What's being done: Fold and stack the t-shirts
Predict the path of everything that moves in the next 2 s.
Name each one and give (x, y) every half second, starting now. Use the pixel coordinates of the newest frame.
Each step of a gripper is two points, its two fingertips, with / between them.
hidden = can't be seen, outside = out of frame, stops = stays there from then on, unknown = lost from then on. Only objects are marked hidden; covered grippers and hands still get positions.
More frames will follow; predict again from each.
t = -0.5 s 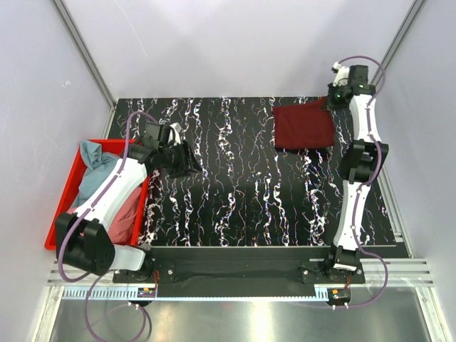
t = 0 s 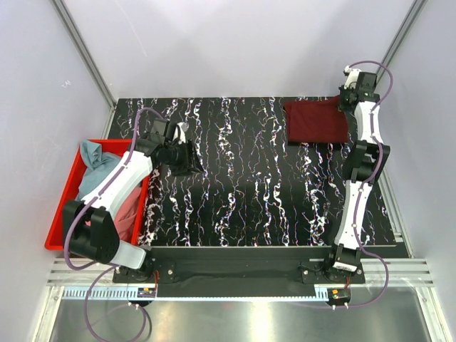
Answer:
dark red folded t-shirt: (316, 121) (322, 118) (324, 117) stops
robot's left gripper: (192, 174)/(203, 171) (193, 174)/(204, 171) (194, 174)/(204, 171) (195, 172)/(205, 169) (189, 211)/(201, 204)
robot's right gripper: (339, 107)/(339, 107) (345, 110)/(345, 110) (345, 105)/(352, 105) (341, 88)/(362, 94) (277, 174)/(295, 184)

